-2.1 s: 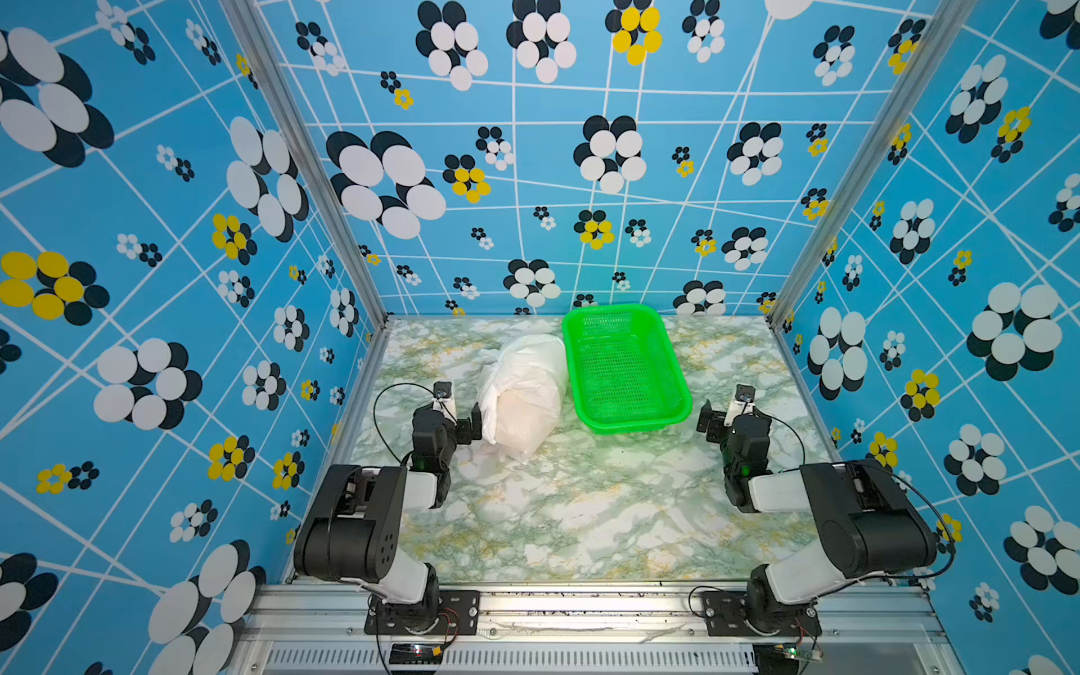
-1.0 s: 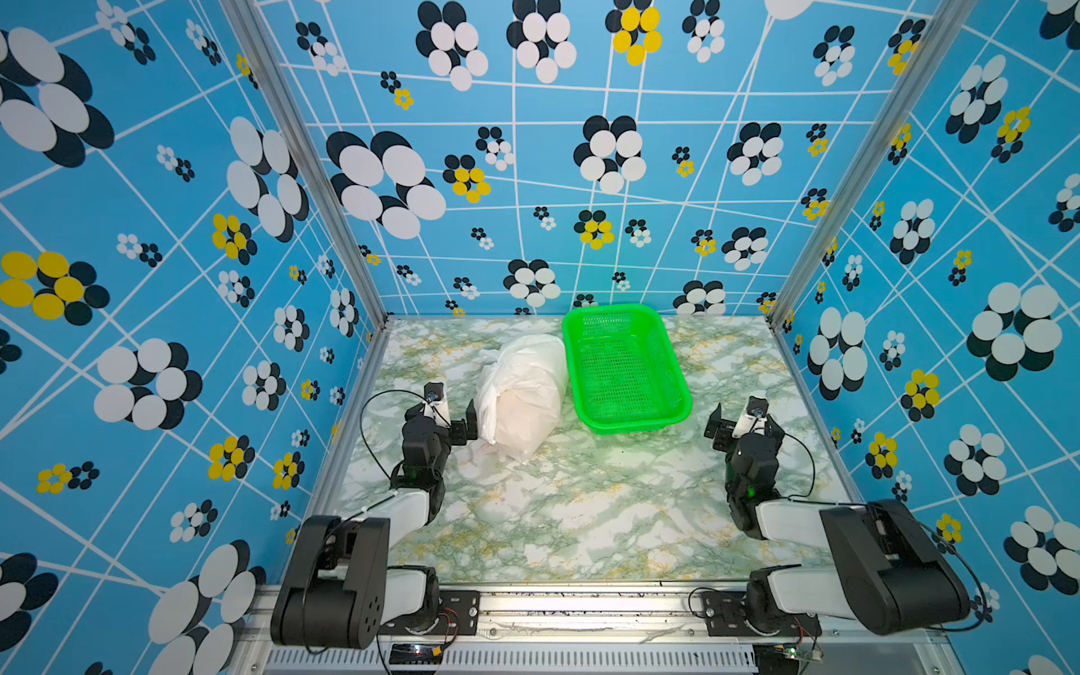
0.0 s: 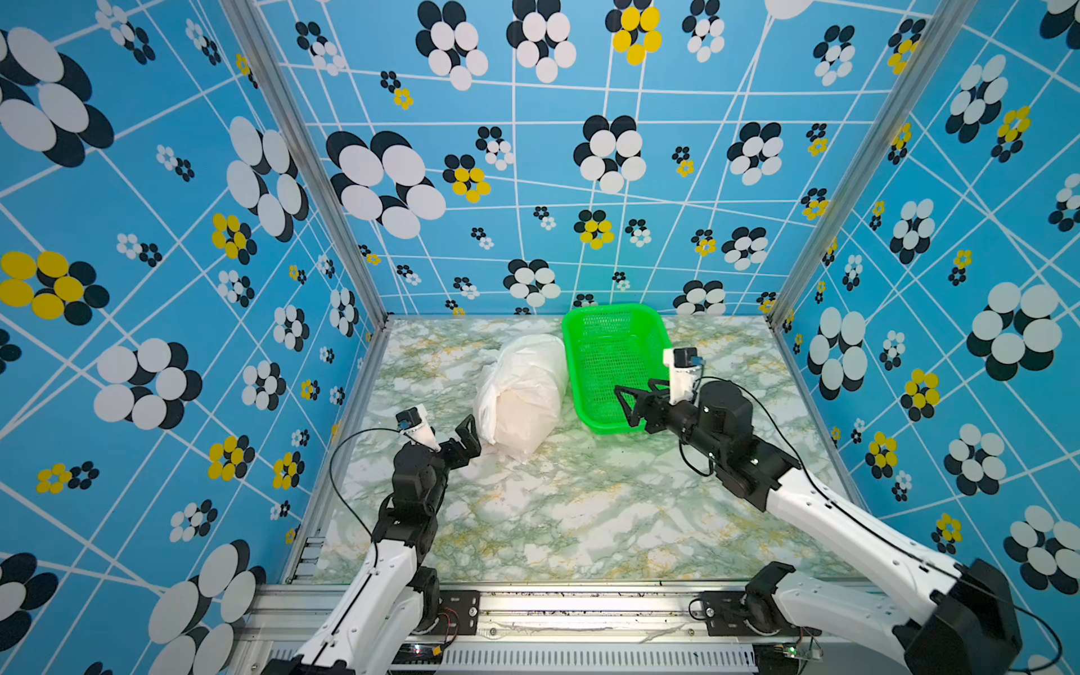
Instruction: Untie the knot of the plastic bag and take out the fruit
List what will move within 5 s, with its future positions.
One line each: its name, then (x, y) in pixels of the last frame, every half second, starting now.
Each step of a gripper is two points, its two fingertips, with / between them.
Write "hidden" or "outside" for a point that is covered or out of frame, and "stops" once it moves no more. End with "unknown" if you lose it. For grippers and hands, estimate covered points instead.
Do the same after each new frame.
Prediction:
white plastic bag: (521, 395) (521, 395) (522, 397) (523, 399) (527, 418) (531, 431) stops
robot's left gripper: (435, 428)/(472, 417) (475, 401)/(513, 401) (467, 408)/(505, 404) (454, 411)/(489, 403) (448, 419)/(482, 410) (473, 424)/(506, 418) (482, 415)/(513, 409) (495, 420)/(516, 415) (508, 412)/(508, 412) (480, 412)/(480, 412) (485, 415)/(485, 415)
robot's right gripper: (617, 389)/(648, 382) (552, 387)/(581, 376) (522, 368)/(555, 354) (521, 371)/(528, 368) (533, 389)/(533, 389) (544, 405)/(544, 405) (543, 403)/(543, 403) (544, 405)/(544, 405) (543, 403)/(543, 403) (568, 404)/(568, 404) (531, 369)/(566, 357)

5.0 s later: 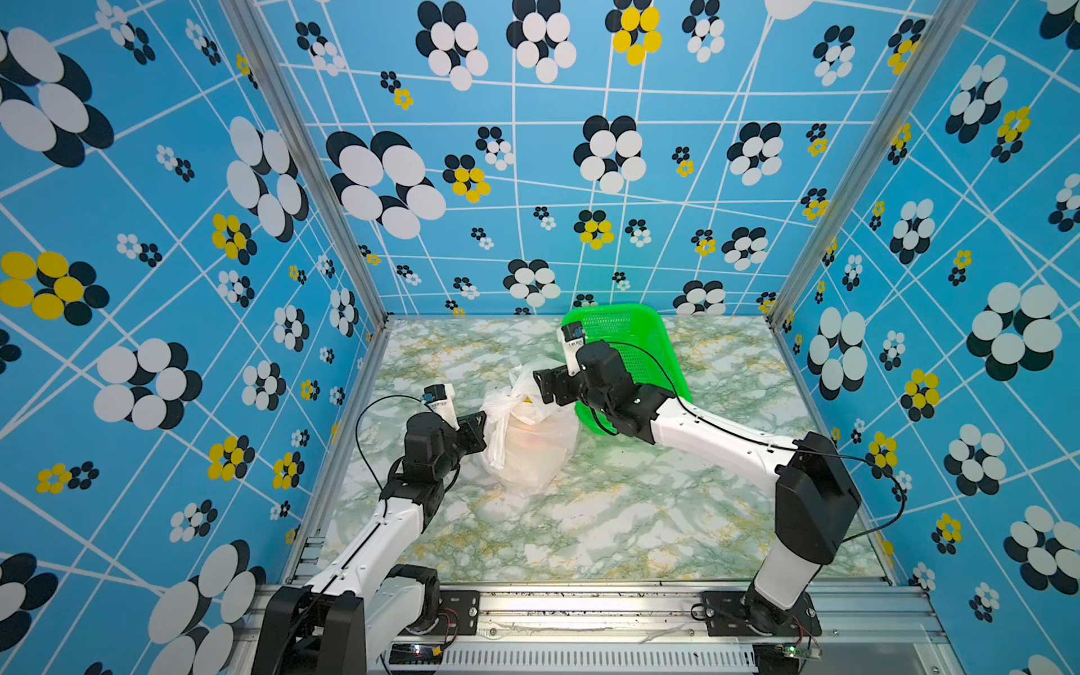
white plastic bag: (530, 434) (529, 433) (523, 432) (513, 434) (508, 439) stops
robot's left gripper: (485, 414)/(485, 414) (484, 414)/(485, 414) (477, 412)/(477, 412) (445, 423)/(445, 423) (436, 427)/(436, 426) (441, 424)/(477, 418) (452, 425)/(494, 424) (448, 425)/(491, 423) (461, 421)/(503, 423) (492, 397)/(536, 409) (503, 397)/(547, 413)
robot's right gripper: (535, 375)/(569, 363) (519, 393)/(545, 382) (542, 382)/(542, 382) (587, 387)/(587, 387) (588, 384)/(590, 383) (544, 427)/(580, 398) (526, 475)/(550, 433) (517, 420)/(546, 397) (562, 381)/(563, 381) (557, 384)/(557, 384) (556, 388)/(556, 388)

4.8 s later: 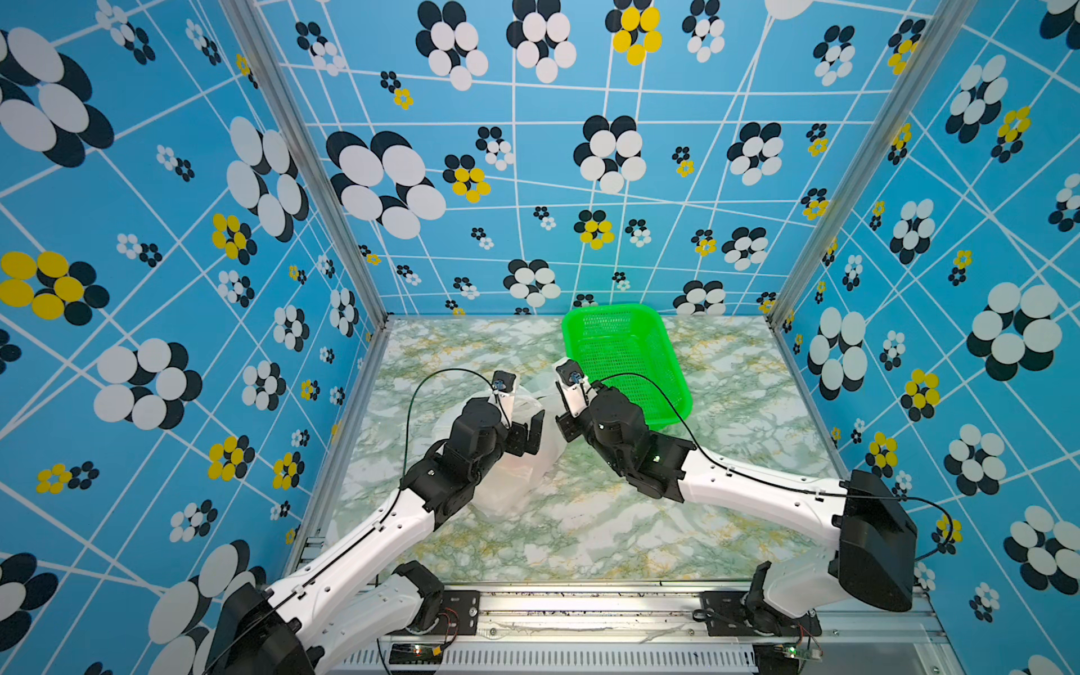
white plastic bag: (510, 442) (510, 442) (511, 440) (508, 431) (490, 386) (474, 374) (469, 399) (468, 402) (466, 403) stops
robot's left gripper: (500, 399)/(543, 413) (503, 396)/(545, 413) (506, 399)/(522, 405) (483, 376)/(483, 376) (435, 304)/(436, 304) (438, 350)/(438, 350) (462, 388)/(481, 391) (396, 363)/(453, 362) (398, 379)/(454, 375) (399, 387)/(448, 377) (429, 382)/(473, 376)
robot's right gripper: (557, 384)/(557, 384) (558, 385)/(558, 385) (559, 384)/(559, 384) (571, 357)/(571, 357) (531, 266)/(531, 266) (527, 287)/(527, 287) (529, 322)/(543, 323) (530, 354)/(561, 358) (479, 363)/(504, 368) (505, 396)/(506, 396) (508, 392)/(508, 392)

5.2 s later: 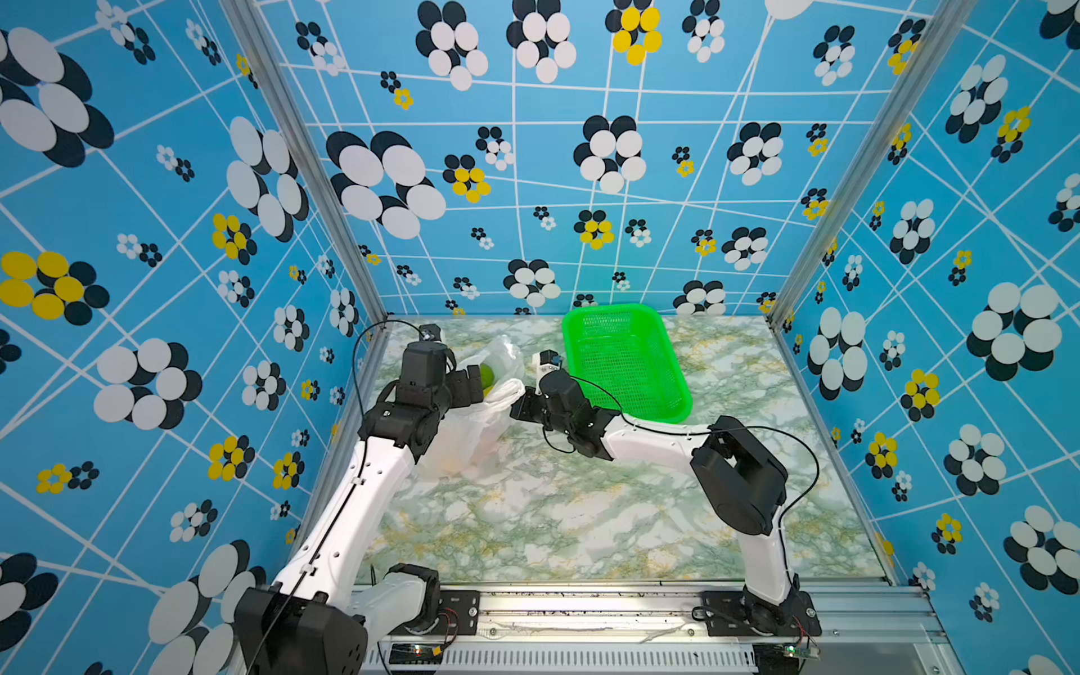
white plastic bag: (466, 412) (466, 412) (466, 405) (483, 359) (486, 381) (490, 399) (493, 402) (495, 404) (498, 405) stops
yellow banana: hidden (476, 400) (489, 400) (491, 359) hidden hidden hidden hidden hidden (505, 388) (506, 390)
robot's left gripper: (431, 379)/(476, 374) (445, 375)/(486, 375) (461, 332)/(462, 332) (456, 263)/(456, 264) (468, 359)/(468, 359) (473, 369)/(474, 369) (474, 377)/(474, 377) stops
robot's right gripper: (507, 394)/(507, 394) (503, 395)/(503, 395) (518, 405)/(518, 405) (509, 372)/(509, 372) (533, 426)/(539, 427) (516, 414)/(548, 412) (499, 466)/(534, 438) (495, 439)/(537, 420) (575, 399)/(590, 398) (591, 388)/(591, 388) (605, 389)/(605, 389)

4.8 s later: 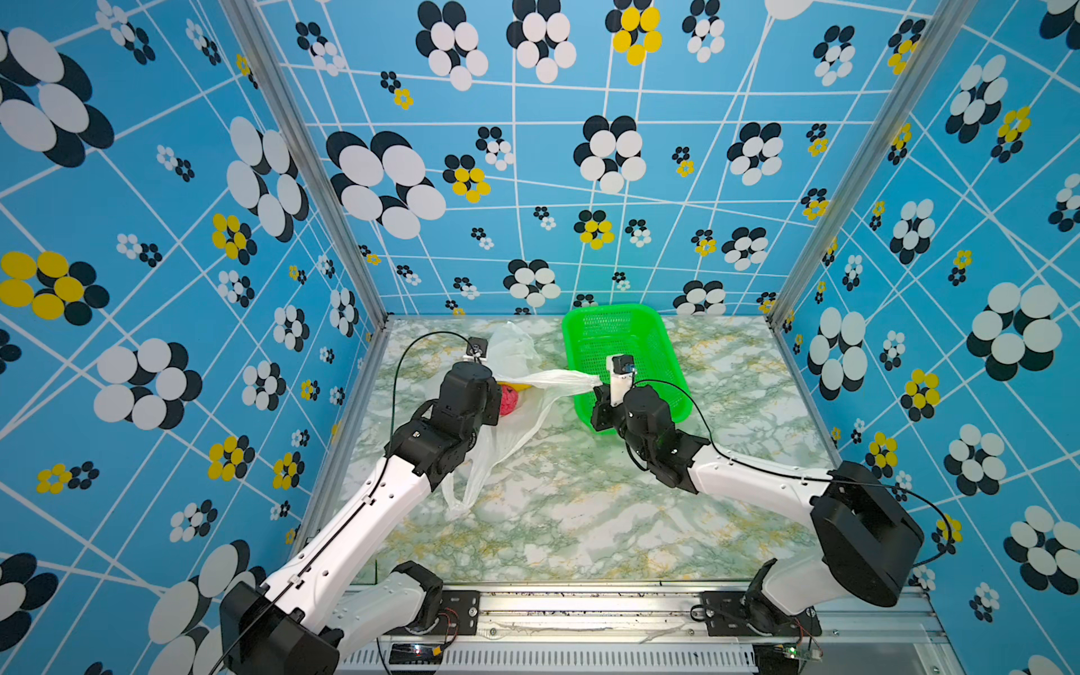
red apple: (505, 400) (514, 406) (518, 408) (528, 411) (530, 412) (530, 412) hidden (530, 417) hidden hidden (516, 427)
robot's left gripper: (479, 382)/(479, 382) (487, 385)/(487, 385) (484, 378)/(484, 378) (480, 372)/(480, 372) (475, 380)/(475, 380) (479, 380)/(479, 380) (480, 380)/(480, 380) (493, 358)/(493, 358) stops
robot's right gripper: (595, 385)/(595, 385) (605, 392)/(612, 391) (608, 402)/(637, 397) (593, 449)/(620, 421) (498, 474)/(509, 461) (512, 427)/(527, 421) (512, 419)/(540, 412) (496, 450)/(525, 433) (507, 417)/(538, 408) (517, 418)/(537, 413) (508, 428)/(529, 418)

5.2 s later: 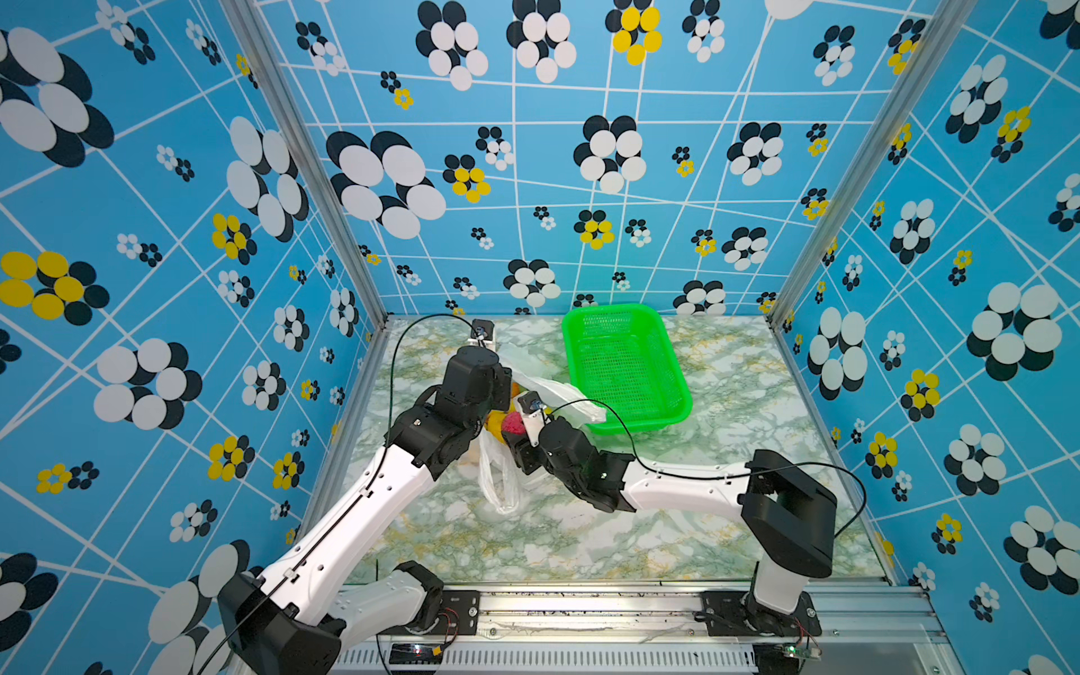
red apple: (516, 427) (586, 409) (668, 371) hidden hidden (645, 424) hidden hidden (646, 422) stops
robot's right gripper: (504, 432)/(524, 419) (574, 402)/(598, 390) (652, 370)/(677, 372) (624, 389)/(646, 390) (625, 398)/(646, 400) (639, 399)/(670, 405) (632, 398)/(654, 398) (571, 455)/(583, 440) (515, 455)/(520, 449) (520, 427)/(533, 418) (503, 424)/(536, 404)

